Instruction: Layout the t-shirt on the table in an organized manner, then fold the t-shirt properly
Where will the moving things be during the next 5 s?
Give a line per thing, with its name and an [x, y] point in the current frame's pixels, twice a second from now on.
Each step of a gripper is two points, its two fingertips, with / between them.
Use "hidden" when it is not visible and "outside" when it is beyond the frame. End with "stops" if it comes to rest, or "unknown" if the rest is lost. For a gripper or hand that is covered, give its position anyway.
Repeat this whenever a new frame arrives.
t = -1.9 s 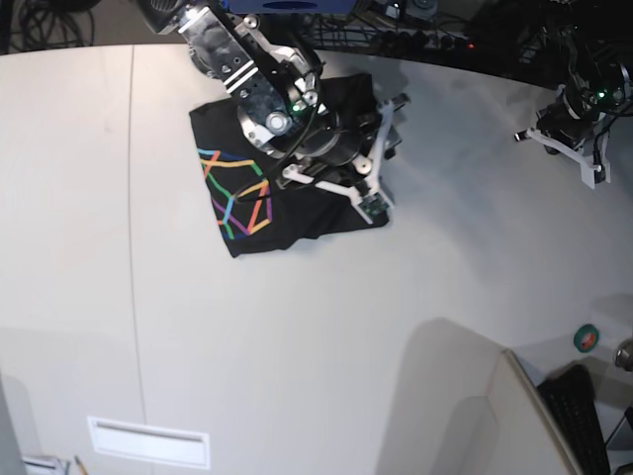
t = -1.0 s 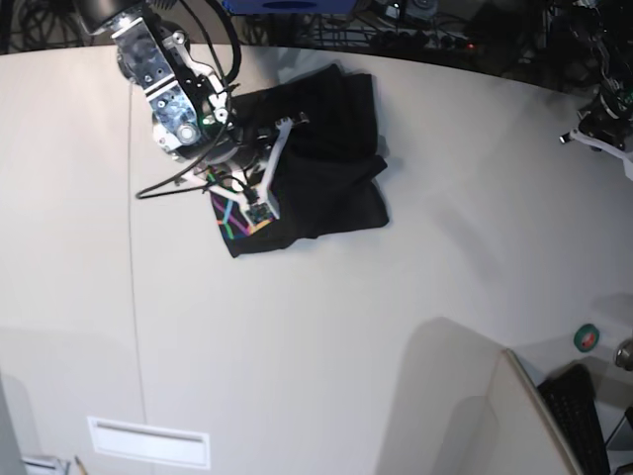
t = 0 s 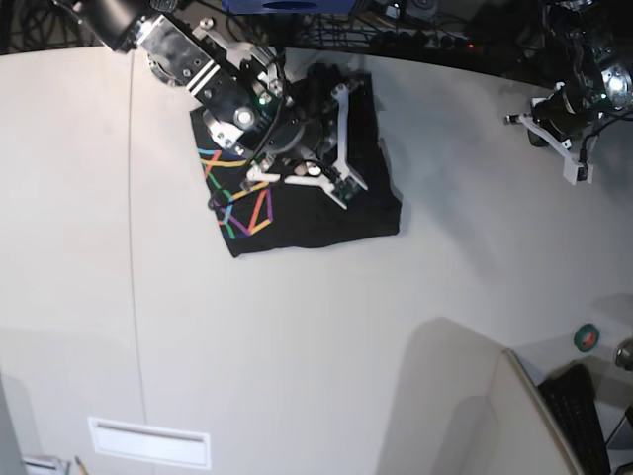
black t-shirt with colorful print: [297, 166] [297, 166] [297, 166] [297, 166] [297, 166] [297, 166] [313, 183] [299, 199] [268, 194] [264, 192] [271, 190]
robot's left gripper: [534, 143]/[534, 143] [540, 149]/[540, 149] [501, 174]/[501, 174] [422, 184]/[368, 170] [400, 159]/[355, 159] [354, 163]/[313, 161] [348, 188]/[343, 185] [295, 243]/[295, 234] [247, 241]/[248, 233] [253, 231]/[254, 223] [255, 271]/[265, 218]
robot's right gripper: [331, 161]/[331, 161] [351, 88]/[351, 88] [311, 164]/[311, 164] [200, 215]/[200, 215] [202, 208]/[202, 208] [199, 206]/[199, 206] [95, 213]/[95, 213] [52, 187]/[52, 187] [44, 174]/[44, 174] stops

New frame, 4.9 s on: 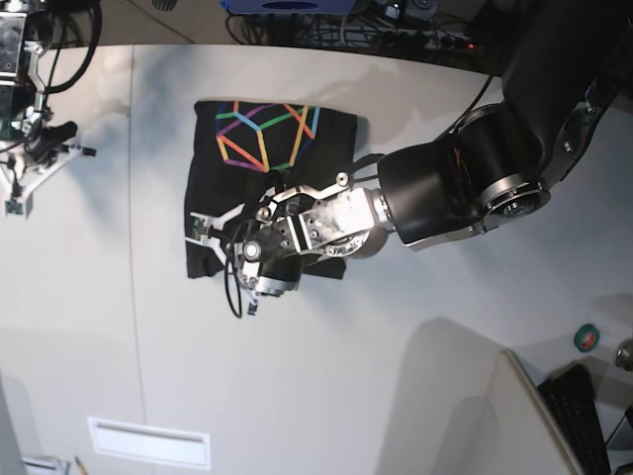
black t-shirt with colorful print: [271, 190] [271, 190] [271, 190] [271, 190] [271, 190] [271, 190] [272, 190] [275, 191] [283, 198] [290, 202] [295, 205]
robot's left gripper: [258, 253]/[267, 218] [264, 307]/[263, 300] [313, 174]/[313, 174] [336, 133]/[336, 133] [309, 171]/[309, 171] [346, 147]/[346, 147] [321, 166]/[321, 166] [325, 206]/[325, 206] [340, 218]/[340, 217] [346, 185]/[345, 185] [291, 142]/[291, 142]
robot's right gripper: [45, 174]/[45, 174] [75, 188]/[74, 188] [121, 185]/[121, 185] [120, 187]/[120, 187] [119, 191]/[119, 191] [118, 188]/[118, 188] [118, 190]/[118, 190] [119, 190]/[119, 190] [119, 190]/[119, 190] [121, 187]/[121, 187] [142, 188]/[142, 188]

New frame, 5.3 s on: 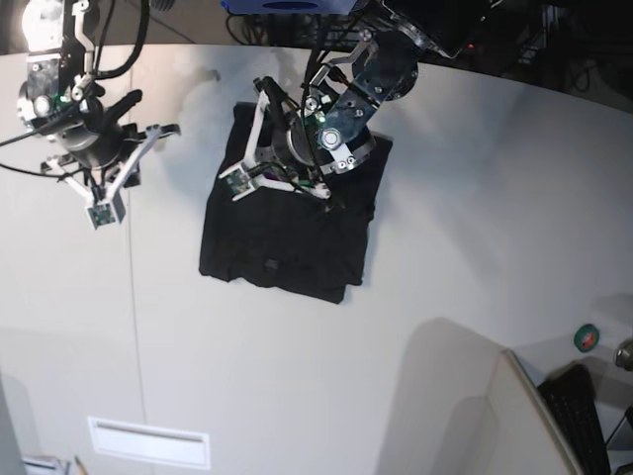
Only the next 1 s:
robot's left gripper: [264, 152]/[264, 152] [388, 102]/[387, 102] outside
robot's right gripper: [135, 189]/[135, 189] [56, 87]/[56, 87] outside

